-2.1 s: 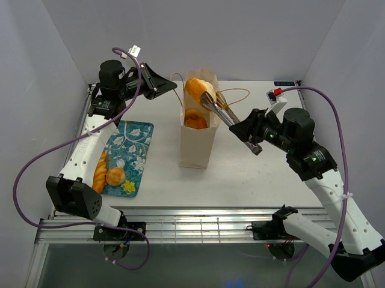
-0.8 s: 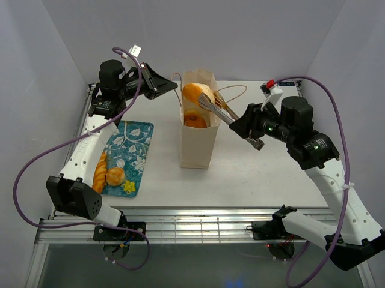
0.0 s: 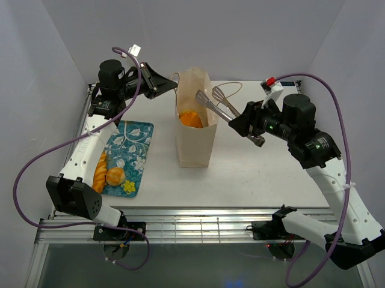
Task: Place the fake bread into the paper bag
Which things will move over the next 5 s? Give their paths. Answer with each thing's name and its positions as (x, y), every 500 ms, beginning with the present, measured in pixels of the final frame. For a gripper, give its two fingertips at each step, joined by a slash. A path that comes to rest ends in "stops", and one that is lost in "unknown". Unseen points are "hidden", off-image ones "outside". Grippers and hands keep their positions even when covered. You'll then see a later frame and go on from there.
paper bag: (196, 118) (193, 120) (193, 120) (191, 121) (189, 121) (191, 121) (193, 119) (189, 117) stops
metal tongs: (230, 116) (223, 129) (206, 160) (182, 173) (162, 175) (155, 177) (156, 180) (150, 182) (143, 178) (143, 179) (147, 177)
robot's left gripper: (177, 84)/(177, 84) (176, 88)/(176, 88) (175, 89)/(175, 89) (175, 90)/(175, 90) (173, 92)/(173, 92) (172, 85)/(172, 85) (175, 72)/(175, 72) (164, 71)/(164, 71) (161, 75)/(161, 75) stops
robot's right gripper: (229, 122)/(240, 118) (226, 137)/(233, 132) (223, 165)/(224, 157) (186, 172)/(189, 166) (162, 178)/(166, 172) (158, 182)/(163, 175) (160, 186)/(165, 179) (150, 187)/(155, 181) (146, 181)/(152, 174) (145, 184)/(148, 180) (151, 180)/(152, 178)

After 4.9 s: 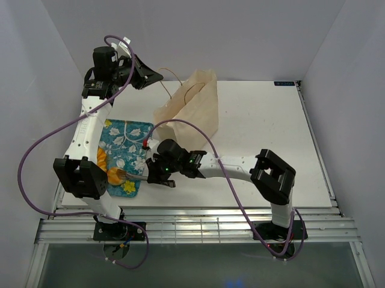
metal tongs: (145, 178) (162, 167) (186, 147) (208, 123) (214, 124) (217, 123) (222, 120) (217, 127) (206, 139) (184, 158) (162, 174)
round bread bun: (116, 176) (127, 156) (144, 125) (173, 95) (181, 99) (181, 101) (180, 103) hidden hidden hidden hidden
robot's left gripper: (162, 77)/(162, 77) (162, 79)/(162, 79) (161, 85)/(161, 85) (160, 84)/(160, 84) (161, 86)/(161, 86) (161, 86)/(161, 86) (162, 85)/(162, 85) (162, 85)/(162, 85) (158, 92)/(166, 84) (132, 92)/(145, 82) (90, 127)/(104, 113)
robot's right gripper: (148, 181)/(149, 179) (163, 173)/(164, 171) (186, 151)/(187, 149) (212, 126)/(214, 125) (213, 129)/(218, 126) (219, 125)/(224, 124) (224, 124)/(227, 123) (222, 123)/(225, 123) (214, 144)/(216, 142) (200, 160)/(202, 157) (161, 177)/(164, 173)

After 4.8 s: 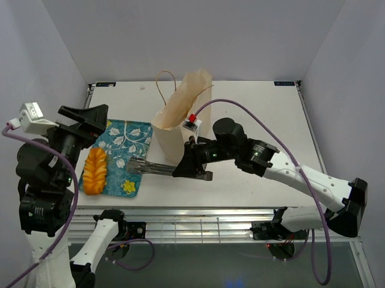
paper bag: (184, 119) (184, 119) (182, 119) (191, 113) (195, 108) (198, 105) (199, 104) (202, 100) stops
metal tongs: (169, 170) (148, 181) (132, 180) (149, 162) (151, 166) (144, 176) (135, 175) (135, 167) (134, 167) (132, 168) (130, 170)
robot's left gripper: (92, 117)/(106, 104) (92, 135)/(107, 121) (91, 136)/(109, 123) (94, 135)/(111, 122) (96, 135)/(114, 123) (99, 133)/(116, 121) (102, 131)/(118, 120) (104, 130)/(121, 118) stops
robot's right gripper: (172, 173)/(175, 169) (148, 183)/(152, 180) (135, 181)/(138, 180) (149, 167)/(153, 165) (158, 159)/(163, 157) (148, 178)/(153, 175) (135, 181)/(140, 180) (138, 167)/(143, 167) (136, 167)/(141, 168) (136, 169)/(141, 170) (130, 171)/(136, 171)

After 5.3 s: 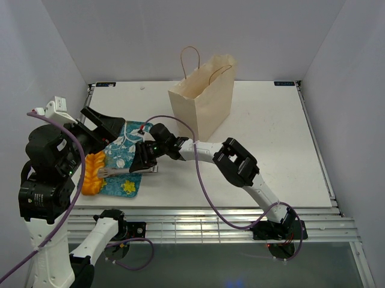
metal tongs: (128, 171) (129, 172) (132, 162) (134, 164) (130, 167) (128, 168) (129, 168) (130, 170) (132, 171) stops
robot's right gripper: (130, 171)/(134, 172) (132, 172)/(135, 172) (135, 164)/(137, 164) (137, 166)/(138, 166) (131, 165)/(136, 166) (131, 168)/(137, 169) (132, 167)/(138, 169) (129, 168)/(135, 170) (129, 169)/(134, 172) (134, 173)/(139, 175) (133, 173)/(138, 175)

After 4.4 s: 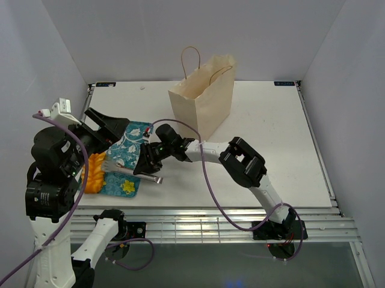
metal tongs: (131, 172) (130, 173) (131, 175) (130, 174) (126, 172) (125, 172) (128, 171) (133, 166) (135, 165) (137, 165) (140, 161)
robot's left gripper: (112, 129)/(127, 118) (112, 130)/(128, 119) (113, 130)/(128, 119) (112, 129)/(127, 118) (112, 128)/(128, 118) (112, 128)/(128, 118) (113, 129)/(129, 119) (115, 130)/(130, 119) (112, 133)/(128, 120) (102, 131)/(119, 115) (109, 143)/(124, 127)
robot's right gripper: (134, 174)/(139, 176) (133, 174)/(138, 176) (134, 173)/(139, 175) (135, 173)/(140, 176) (129, 170)/(134, 173) (127, 169)/(131, 172) (130, 171)/(132, 173) (137, 165)/(138, 166) (136, 163)/(137, 163) (139, 166)/(141, 166) (140, 157)/(142, 158)

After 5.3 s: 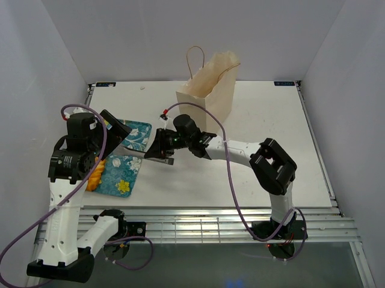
metal tongs: (143, 155) (152, 156) (175, 158) (190, 162) (186, 164) (182, 164) (179, 164) (178, 164) (172, 163) stops
robot's left gripper: (114, 144)/(130, 128) (123, 147)/(137, 132) (139, 157)/(152, 144) (141, 156)/(154, 143) (143, 163)/(156, 150) (156, 174)/(172, 162) (174, 184)/(191, 173) (174, 182)/(190, 171) (165, 177)/(179, 168) (162, 172)/(176, 164) (167, 167)/(174, 163)
robot's right gripper: (145, 156)/(147, 156) (154, 157)/(155, 157) (176, 158)/(178, 157) (190, 167)/(195, 165) (176, 169)/(191, 164) (180, 148)/(198, 144) (217, 166)/(236, 165) (224, 162)/(243, 162) (226, 165)/(244, 164) (228, 164)/(246, 162) (230, 164)/(248, 162)

